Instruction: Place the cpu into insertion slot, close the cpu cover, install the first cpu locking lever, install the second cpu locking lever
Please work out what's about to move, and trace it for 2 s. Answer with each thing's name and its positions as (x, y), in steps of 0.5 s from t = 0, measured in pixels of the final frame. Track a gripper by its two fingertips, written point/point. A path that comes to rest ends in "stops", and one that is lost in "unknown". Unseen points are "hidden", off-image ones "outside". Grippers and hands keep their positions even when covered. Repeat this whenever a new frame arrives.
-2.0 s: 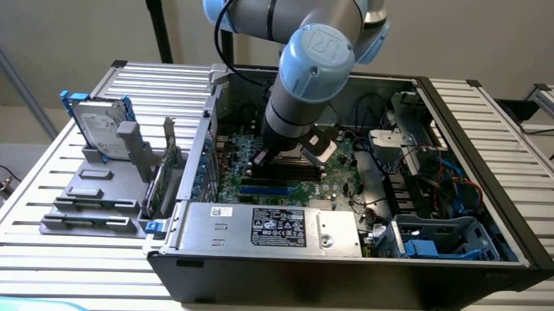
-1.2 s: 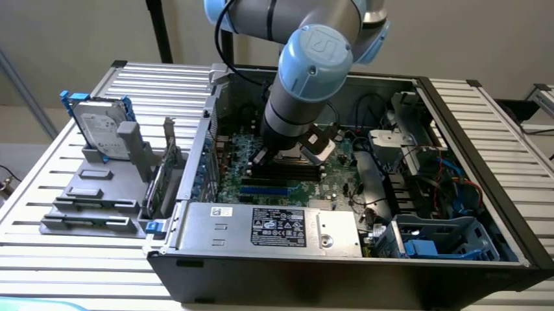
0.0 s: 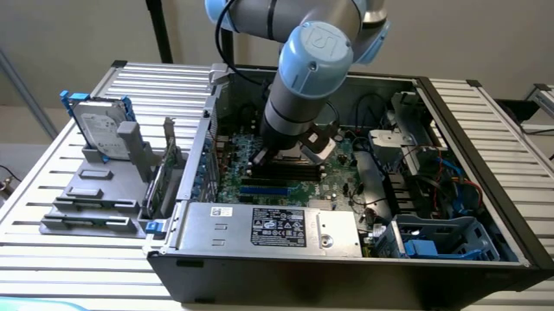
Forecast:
gripper: (268, 159)/(268, 159) (268, 155)/(268, 155) (268, 149)/(269, 148) stops

